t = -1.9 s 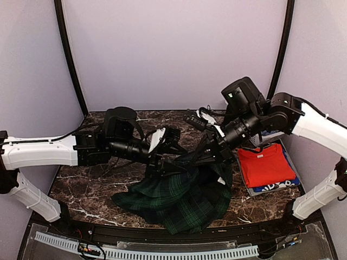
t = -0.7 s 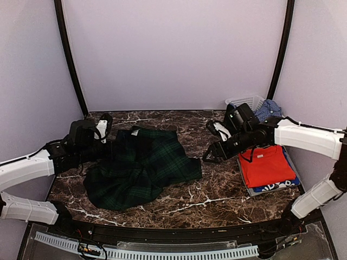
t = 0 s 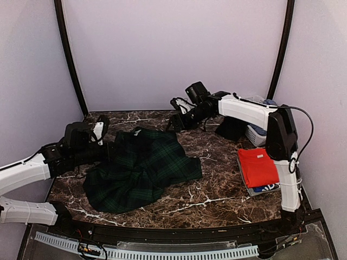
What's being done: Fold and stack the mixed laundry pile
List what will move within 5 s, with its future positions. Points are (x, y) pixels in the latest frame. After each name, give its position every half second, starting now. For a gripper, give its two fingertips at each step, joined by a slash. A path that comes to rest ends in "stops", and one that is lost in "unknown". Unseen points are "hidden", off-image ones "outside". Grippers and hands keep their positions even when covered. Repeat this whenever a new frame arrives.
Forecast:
green plaid pleated skirt: (138, 169) (140, 166) (147, 140) (158, 112) (163, 150) (159, 170) (157, 170) (143, 174) (126, 178) stops
robot's left gripper: (121, 148)/(122, 148) (124, 151)/(125, 151) (115, 120)/(116, 120) (88, 81)/(88, 81) (102, 100)/(110, 97) (98, 129)/(111, 123) (123, 155)/(131, 153) (133, 136)/(138, 134) (129, 122)/(139, 120) (129, 134)/(140, 132) (134, 138)/(144, 136)
robot's right gripper: (167, 131)/(179, 129) (166, 142)/(175, 140) (184, 111)/(184, 111) (222, 51)/(222, 51) (195, 85)/(201, 85) (197, 123)/(206, 123) (196, 147)/(200, 146) (176, 176)/(181, 175) (169, 134)/(175, 134) (168, 158)/(173, 158) (174, 163)/(175, 163)

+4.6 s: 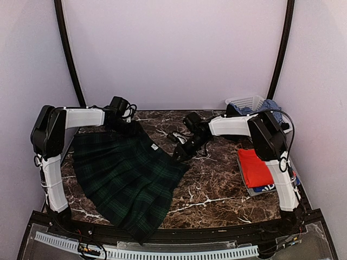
green plaid pleated skirt: (126, 178) (126, 178) (128, 179) (131, 179) (134, 179) (137, 179) (140, 179) (140, 177) (141, 174) (144, 169) (148, 164)
robot's left gripper: (133, 136)/(143, 134) (137, 133)/(147, 132) (139, 138)/(149, 139) (145, 137)/(145, 137) (152, 134)/(152, 134) (143, 135)/(154, 135) (130, 135)/(142, 132) (141, 129)/(149, 128) (145, 123)/(156, 122) (122, 151)/(133, 149) (126, 162)/(137, 160)
robot's right gripper: (171, 163)/(174, 163) (174, 159)/(174, 158) (177, 165)/(178, 165) (178, 166)/(179, 166) (186, 168)/(187, 168) (189, 169)/(190, 169) (196, 175)/(196, 175) (193, 175)/(194, 175) (190, 162)/(196, 161) (182, 167)/(187, 165) (183, 178)/(186, 176)

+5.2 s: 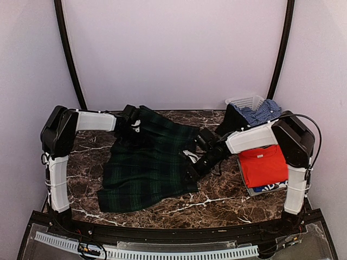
green plaid pleated skirt: (149, 162) (151, 162) (152, 162) (152, 162) (152, 162) (152, 162) (152, 162) (153, 160) (153, 159) (154, 158) (154, 156)
robot's left gripper: (140, 148)/(150, 146) (129, 143)/(142, 140) (116, 168)/(126, 165) (116, 201)/(126, 197) (105, 209)/(114, 201) (101, 212)/(110, 204) (105, 203)/(106, 202) (101, 196)/(101, 196) (103, 189)/(103, 189) (103, 187)/(103, 187) (102, 185)/(102, 185)
robot's right gripper: (183, 184)/(186, 183) (183, 185)/(188, 181) (179, 202)/(182, 195) (177, 199)/(177, 198) (176, 200)/(177, 200) (177, 200)/(177, 200) (176, 201)/(176, 200) (176, 201)/(179, 194) (177, 208)/(180, 201) (180, 205)/(183, 197) (179, 200)/(182, 192)

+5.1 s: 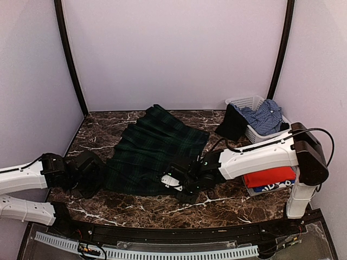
green plaid pleated skirt: (155, 155) (154, 153) (152, 151) (152, 151) (152, 151) (152, 152) (153, 157) (152, 158) (155, 154) (154, 153) (141, 164)
robot's left gripper: (102, 184)/(102, 184) (102, 182)/(102, 182) (103, 179)/(103, 179) (103, 179)/(103, 179) (103, 178)/(103, 178) (103, 177)/(103, 177) (98, 180)/(98, 180) (88, 158)/(88, 157) (120, 111)/(120, 111) (146, 136)/(146, 136) (118, 154)/(118, 154)
robot's right gripper: (180, 198)/(183, 190) (180, 195)/(183, 186) (178, 191)/(180, 186) (175, 192)/(178, 183) (178, 191)/(182, 180) (179, 193)/(182, 184) (174, 200)/(174, 199) (169, 196)/(169, 195) (183, 153)/(183, 153) (187, 163)/(188, 162) (161, 181)/(161, 181)

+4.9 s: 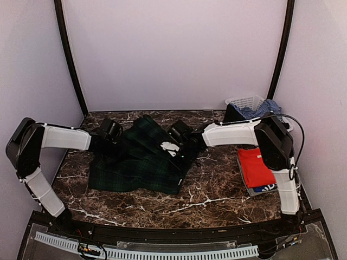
green plaid pleated skirt: (144, 160) (135, 176) (138, 167) (140, 165) (140, 169) (138, 179) (138, 179) (138, 179) (138, 177) stops
robot's left gripper: (126, 156)/(126, 156) (106, 142)/(106, 142) (114, 121)/(114, 121) (137, 130)/(137, 130) (121, 123)/(133, 117) (130, 146)/(142, 142) (145, 169)/(153, 166) (153, 175)/(154, 175) (160, 164)/(160, 164) (167, 160)/(167, 160) (162, 161)/(169, 159)
robot's right gripper: (170, 172)/(171, 171) (163, 188)/(163, 188) (172, 176)/(172, 176) (184, 170)/(184, 170) (176, 181)/(176, 181) (170, 175)/(174, 173) (178, 182)/(183, 182) (177, 188)/(180, 188) (176, 191)/(176, 191) (176, 193)/(176, 193) (176, 193)/(179, 193)

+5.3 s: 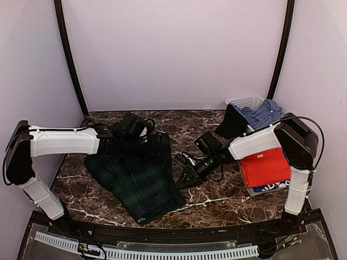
robot's left gripper: (157, 158)/(165, 155) (160, 179)/(169, 177) (154, 185)/(167, 183) (154, 187)/(166, 185) (170, 184)/(170, 184) (147, 172)/(158, 169) (152, 176)/(162, 174) (165, 173)/(165, 173) (170, 170)/(170, 170) (173, 174)/(174, 174) (172, 164)/(180, 163)
robot's right gripper: (176, 187)/(180, 188) (177, 191)/(180, 192) (177, 192)/(178, 192) (177, 191)/(177, 191) (176, 192)/(177, 192) (176, 192)/(177, 192) (176, 192)/(177, 192) (176, 192)/(176, 192) (176, 192)/(176, 192) (179, 192)/(182, 194) (183, 184)/(187, 187)

